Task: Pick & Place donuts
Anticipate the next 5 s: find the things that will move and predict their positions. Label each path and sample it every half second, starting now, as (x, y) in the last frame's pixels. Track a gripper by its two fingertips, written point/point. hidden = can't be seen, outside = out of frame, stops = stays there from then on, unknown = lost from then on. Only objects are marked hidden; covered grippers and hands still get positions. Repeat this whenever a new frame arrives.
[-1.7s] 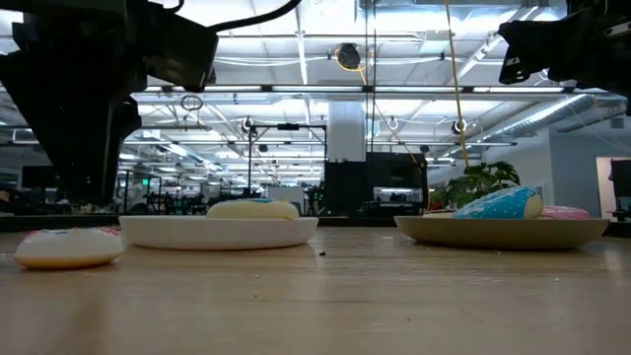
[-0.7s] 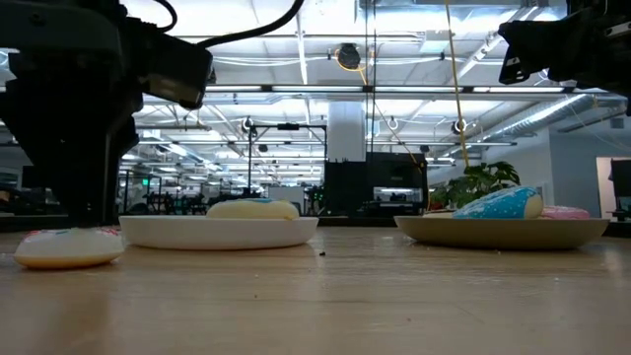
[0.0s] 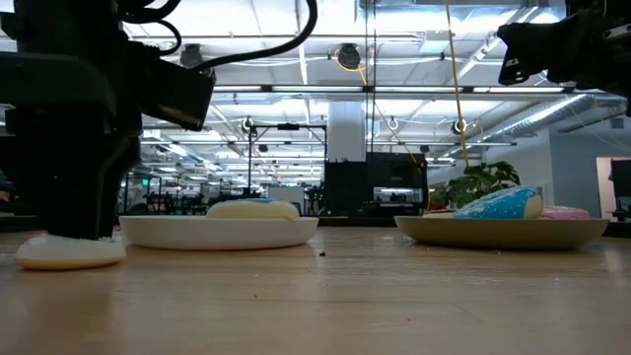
white sprinkled donut: (71, 251) (105, 200) (139, 148) (162, 148) (176, 183) (188, 211) hidden hidden hidden hidden hidden
robot's left gripper: (99, 268)/(78, 284) (79, 280)/(77, 282) (121, 155)/(120, 154) (183, 158)/(183, 158) (195, 200)/(195, 200) (199, 225)/(199, 225) (204, 234)/(204, 235) (199, 232)/(200, 235) (201, 202)/(200, 204) (151, 65)/(140, 55) (76, 45)/(75, 44)

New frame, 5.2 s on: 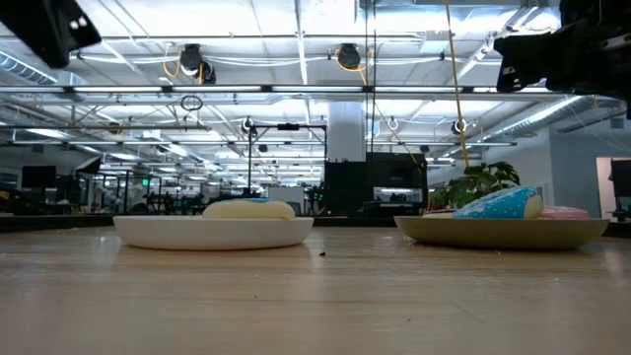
small teal frosted donut: hidden hidden hidden hidden hidden hidden (131, 154) (173, 202) hidden hidden (170, 207)
robot's left gripper: (69, 69)/(68, 68) (11, 186)/outside outside outside outside (77, 147)/(76, 147) (166, 147)/(166, 146) (180, 210)/(180, 210) (169, 247)/(168, 247) (170, 241)/(168, 242) (177, 216)/(170, 217)

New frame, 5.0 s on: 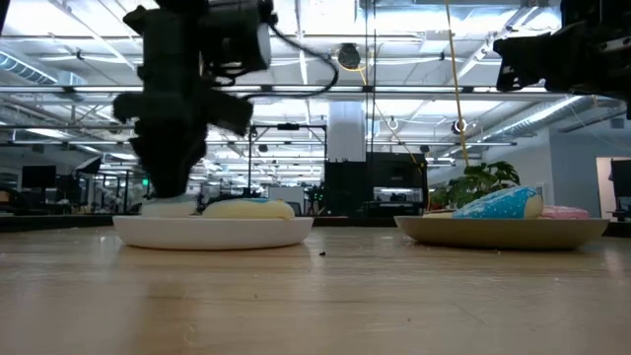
small teal frosted donut: (170, 207) (158, 222) (172, 195) (175, 196) (173, 196) hidden hidden hidden hidden (179, 228) hidden
robot's left gripper: (177, 216)/(170, 217) (166, 227)/(149, 232) (184, 196)/(167, 200) (184, 196)/(173, 202) (167, 199)/(164, 200) (184, 194)/(167, 202) (183, 195)/(166, 204) (160, 187)/(141, 193) (159, 165)/(158, 165) (179, 228)/(179, 228) (165, 222)/(164, 223)
robot's right gripper: (502, 69)/(502, 69) (502, 69)/(502, 69) (502, 69)/(502, 69) (493, 66)/(493, 66) (492, 67)/(492, 67) (492, 67)/(492, 67) (492, 67)/(492, 67) (488, 70)/(488, 70) stops

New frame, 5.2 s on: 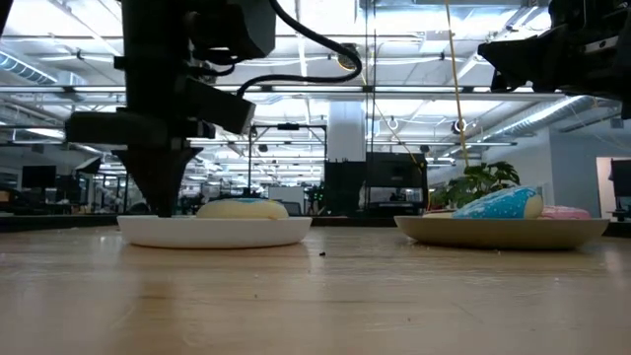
robot's left gripper: (162, 221)/(161, 222) (158, 227)/(158, 227) (181, 225)/(181, 225) (135, 80)/(132, 75) outside outside outside outside outside outside outside

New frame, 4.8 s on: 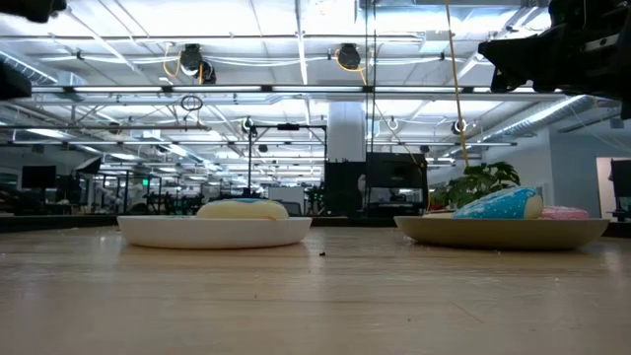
red frosted donut: hidden (25, 70) (152, 134) (175, 202) (167, 224) stops
robot's left gripper: outside (26, 86)/(24, 85) (156, 137)/(156, 137) (174, 215)/(173, 215) (170, 231)/(156, 233) (190, 188)/(170, 188) (181, 68)/(180, 68) (160, 20)/(159, 19) (172, 41)/(172, 41) (174, 70)/(173, 70) (163, 59)/(162, 59)

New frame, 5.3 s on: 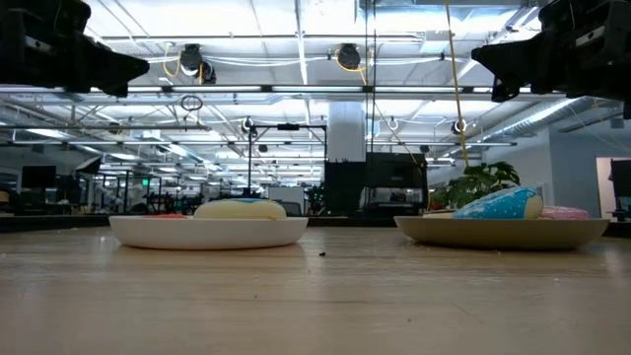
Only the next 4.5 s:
robot's left gripper: (151, 66)/(151, 66) (152, 98)/(152, 98) (154, 99)/(154, 99) stops
robot's right gripper: (479, 75)/(479, 75) (481, 79)/(481, 79) (482, 72)/(482, 72) (482, 72)/(482, 72) (482, 72)/(482, 72) (477, 95)/(477, 95) (492, 78)/(492, 78) stops

